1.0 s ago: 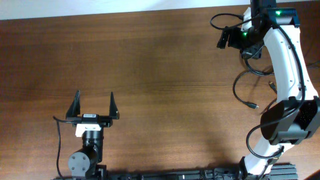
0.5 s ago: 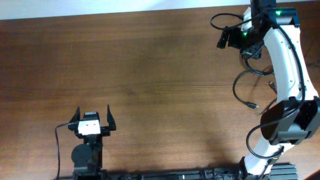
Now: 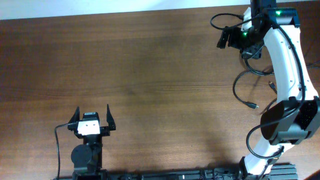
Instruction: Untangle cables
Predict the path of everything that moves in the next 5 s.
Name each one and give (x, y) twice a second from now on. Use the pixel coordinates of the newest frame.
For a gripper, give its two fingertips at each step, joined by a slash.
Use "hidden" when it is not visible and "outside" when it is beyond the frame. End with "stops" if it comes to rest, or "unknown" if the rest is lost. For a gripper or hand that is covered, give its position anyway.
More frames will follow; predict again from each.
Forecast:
robot's right gripper: (218, 46)/(240, 53) (218, 46)/(240, 53) (241, 29)/(269, 36) (248, 75)/(277, 77) (238, 95)/(264, 98) stops

